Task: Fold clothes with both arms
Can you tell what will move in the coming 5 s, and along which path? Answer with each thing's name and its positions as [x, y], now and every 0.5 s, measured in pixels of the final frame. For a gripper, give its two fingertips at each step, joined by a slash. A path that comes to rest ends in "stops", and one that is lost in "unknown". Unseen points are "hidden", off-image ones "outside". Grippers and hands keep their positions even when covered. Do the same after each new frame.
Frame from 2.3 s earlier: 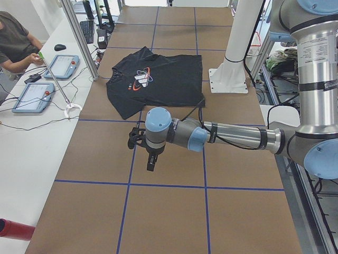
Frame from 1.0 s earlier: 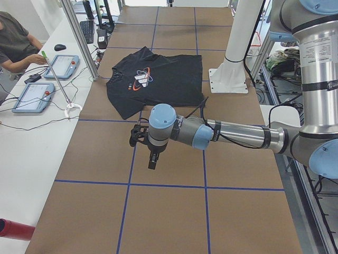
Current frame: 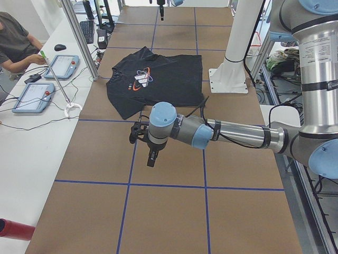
robot's right gripper: [163, 20]/[163, 16] [150, 33]/[150, 29] [147, 42]/[147, 38] [147, 47]/[147, 43] [148, 49]/[147, 45] [147, 48]/[147, 47] [147, 48]/[147, 48] [143, 47]/[143, 47] [141, 53]/[141, 53] [139, 60]/[139, 60] [140, 64]/[140, 64]

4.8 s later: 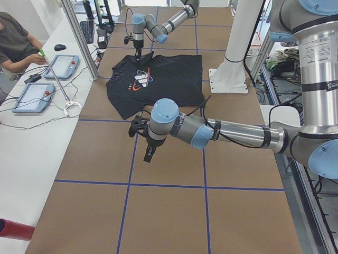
robot's left gripper: [148, 158]/[154, 141] [147, 158]/[154, 141] [138, 147]/[145, 131] [127, 119]/[134, 104] [114, 108]/[122, 96] [118, 117]/[124, 108] [122, 119]/[127, 112] [122, 119]/[126, 112] [122, 119]/[126, 113] [123, 120]/[126, 114] [124, 119]/[125, 116]
robot's right gripper: [139, 63]/[139, 63] [141, 66]/[141, 65] [139, 66]/[141, 62] [142, 63]/[144, 58] [147, 55]/[150, 52] [154, 48]/[156, 45] stops

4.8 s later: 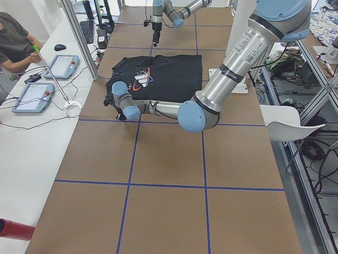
robot's left gripper: [123, 119]/[126, 115] [124, 115]/[124, 115] [126, 93]/[126, 93] [130, 85]/[130, 85] [129, 86]/[129, 86] [127, 85]/[127, 83] [136, 84]/[137, 73] [150, 83]/[150, 70] [153, 82]/[153, 68] stops
robot's right gripper: [156, 47]/[158, 43] [156, 47]/[158, 43] [156, 46]/[158, 43] [156, 46]/[158, 42] [156, 46]/[158, 42] [156, 46]/[158, 42] [158, 43]/[162, 40] [171, 45]/[177, 42] [184, 47]/[191, 45] [194, 52]/[201, 50] [199, 55]/[205, 53]

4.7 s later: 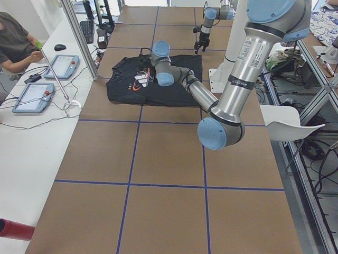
robot's left gripper: [154, 80]/[154, 67] [154, 81]/[154, 68] [154, 82]/[154, 69] [153, 85]/[153, 72] [154, 86]/[154, 73] [167, 95]/[164, 83] [192, 104]/[187, 93] [202, 107]/[197, 98] [204, 107]/[201, 100] [204, 106]/[202, 102] [203, 103]/[203, 103]

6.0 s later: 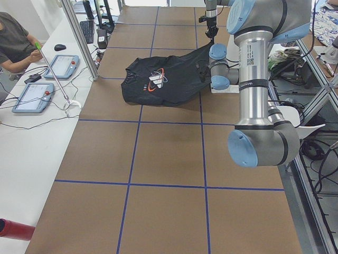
black printed T-shirt: [166, 78] [162, 79] [158, 79] [154, 80] [151, 80] [151, 81] stops
robot's left gripper: [214, 82]/[214, 81] [202, 72]/[202, 72] [177, 72]/[176, 72] [155, 83]/[155, 82] [145, 92]/[145, 92] [137, 98]/[137, 98] [132, 102]/[129, 95] [132, 99]/[128, 87] stops
robot's right gripper: [212, 42]/[213, 42] [204, 38]/[205, 38] [186, 41]/[186, 41] [167, 43]/[168, 43] [154, 41]/[154, 41] [145, 47]/[146, 46] [138, 50]/[144, 48] [147, 46]/[156, 44] [163, 50]/[172, 48] [170, 55]/[178, 52] [171, 57]/[178, 54]

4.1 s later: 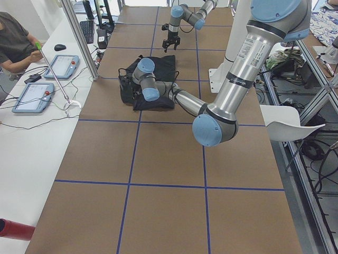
black printed T-shirt: [149, 83] [149, 83] [149, 83] [149, 83] [151, 82] [159, 77] [168, 75] [178, 74] stops
robot's left gripper: [133, 98]/[128, 85] [132, 98]/[128, 85] [132, 98]/[128, 85] [132, 98]/[127, 85] [132, 97]/[127, 85] [132, 96]/[128, 83] [139, 85]/[135, 72] [159, 84]/[155, 72] [175, 94]/[170, 84] [178, 100]/[174, 91] [180, 101]/[176, 93]
robot's right gripper: [166, 52]/[174, 50] [170, 56]/[178, 53] [172, 57]/[177, 55] [175, 56]/[175, 56] [175, 54]/[175, 54] [189, 47]/[189, 47] [212, 48]/[212, 48] [212, 47]/[214, 45] [191, 40]/[200, 37] [176, 41]/[186, 39] [173, 41]/[183, 39]

